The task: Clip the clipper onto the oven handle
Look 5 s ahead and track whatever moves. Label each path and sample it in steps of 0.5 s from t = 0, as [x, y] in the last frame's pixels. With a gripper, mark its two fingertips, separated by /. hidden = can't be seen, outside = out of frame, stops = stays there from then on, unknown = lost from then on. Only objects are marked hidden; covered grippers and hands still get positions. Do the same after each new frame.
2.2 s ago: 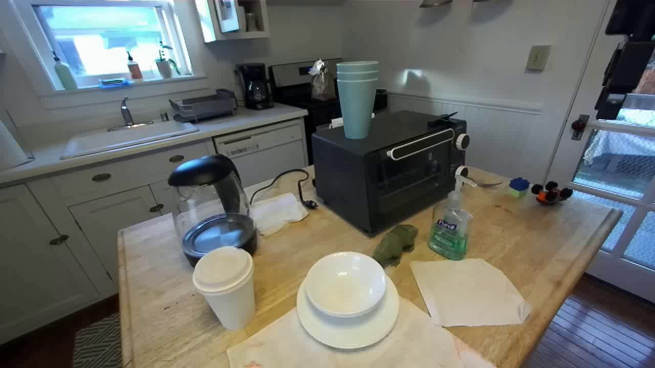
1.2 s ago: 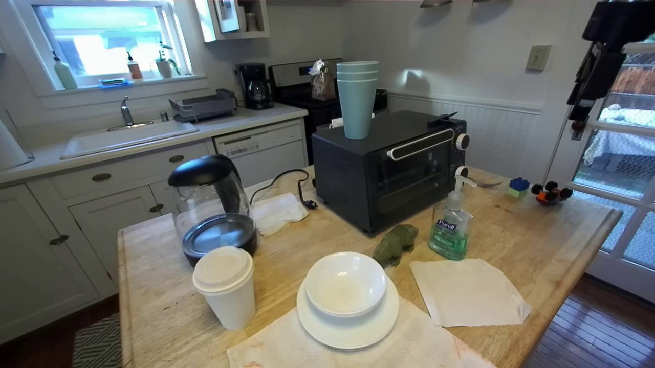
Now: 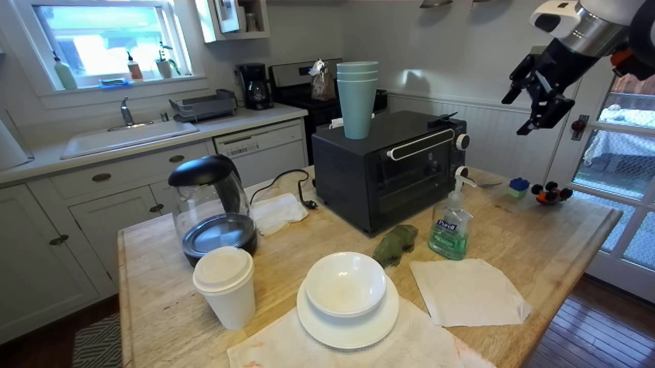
gripper: [505, 104]/[519, 133] [497, 99]/[511, 129] [487, 101]/[502, 133] [486, 103]/[502, 135] [480, 103]/[496, 135] [467, 109]/[481, 142] [458, 106]/[471, 138] [450, 108]/[463, 139] [447, 108]/[458, 135] stops

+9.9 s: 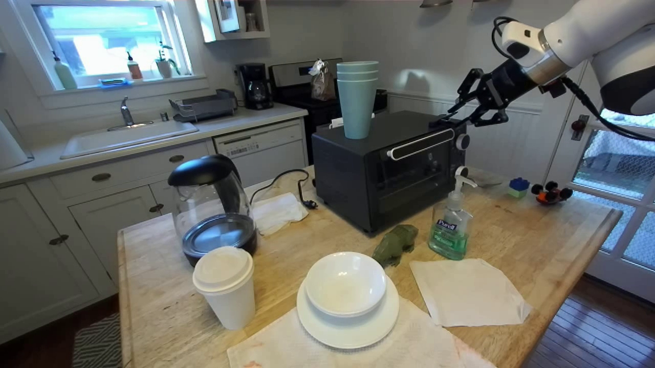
gripper: [449, 114]/[456, 128] [451, 115]/[455, 123] [451, 113]/[454, 119] [452, 110]/[453, 112] [454, 110]/[454, 111] [458, 110]/[458, 111] [457, 111]/[458, 112] [459, 112]/[459, 113] [461, 114]/[461, 115] [460, 114]/[466, 127] [460, 115]/[474, 143]

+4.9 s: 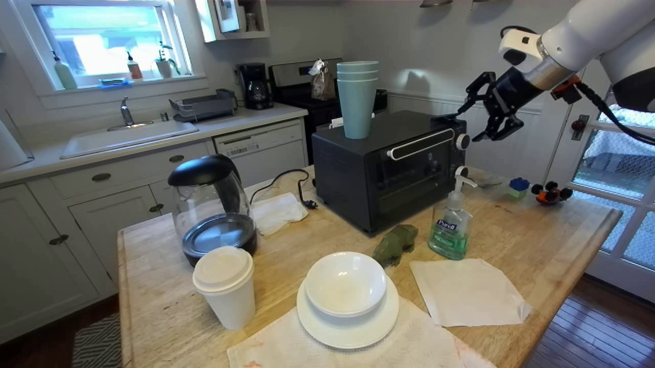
gripper: [460, 115]/[473, 141] [457, 116]/[472, 145] [455, 116]/[470, 146] [452, 112]/[467, 142] [447, 110]/[462, 140] [443, 118]/[454, 139] [442, 110]/[456, 137] [448, 101]/[464, 132] [448, 99]/[465, 129] [449, 101]/[467, 132] [451, 109]/[468, 140]

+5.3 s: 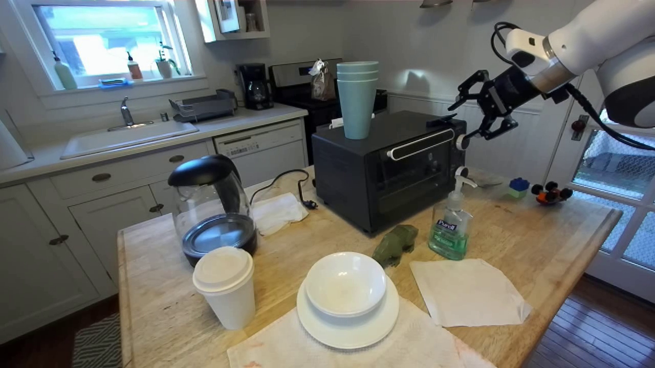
gripper: [449, 112]/[464, 139] [449, 118]/[455, 129] [449, 117]/[455, 130] [448, 112]/[461, 138] [448, 117]/[458, 138] [447, 118]/[457, 137] [447, 117]/[456, 137] [445, 118]/[454, 137] [443, 119]/[449, 132] [442, 116]/[446, 126] [442, 115]/[446, 123]

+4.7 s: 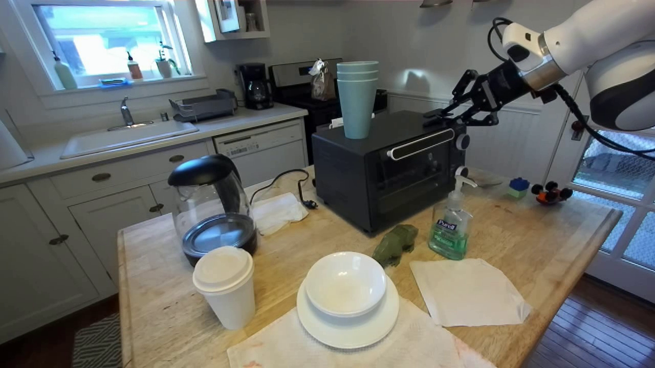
black clip: [437, 117] [435, 114] [433, 112] [428, 107] [429, 99] [435, 98] [439, 99] [427, 102] [425, 105] [434, 105] [450, 102]
gripper: [442, 116]/[446, 126] [442, 112]/[444, 117] [440, 108]/[441, 112] [434, 104]/[435, 108] [435, 96]/[436, 100] [445, 89]/[446, 93] [449, 92]/[450, 96] [439, 95]/[440, 99] [433, 101]/[435, 105] [447, 103]/[449, 107] [466, 94]/[468, 98]

